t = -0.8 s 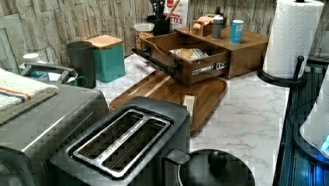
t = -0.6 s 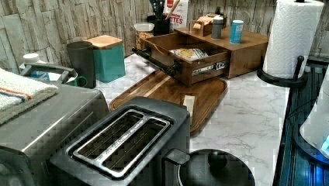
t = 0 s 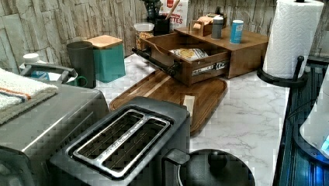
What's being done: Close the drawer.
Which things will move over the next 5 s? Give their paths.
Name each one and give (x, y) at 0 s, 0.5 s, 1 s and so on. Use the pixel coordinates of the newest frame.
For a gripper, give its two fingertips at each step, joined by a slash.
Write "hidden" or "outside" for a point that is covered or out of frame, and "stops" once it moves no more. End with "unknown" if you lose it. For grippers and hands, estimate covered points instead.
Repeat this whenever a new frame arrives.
wooden drawer with black handle: (183, 57) (183, 57) (183, 57) (183, 57) (183, 57) (183, 57) (185, 57) (192, 55) (200, 54) (212, 52) (217, 51)
black robot gripper: (150, 14)/(153, 15) (143, 34)/(146, 34) (144, 47)/(147, 47) (138, 56)/(140, 56) (133, 71)/(136, 71) (138, 72)/(141, 72) (145, 70)/(148, 70) (155, 63)/(158, 64) (164, 60)/(167, 61) (179, 56)/(181, 56) (184, 55)/(186, 55)

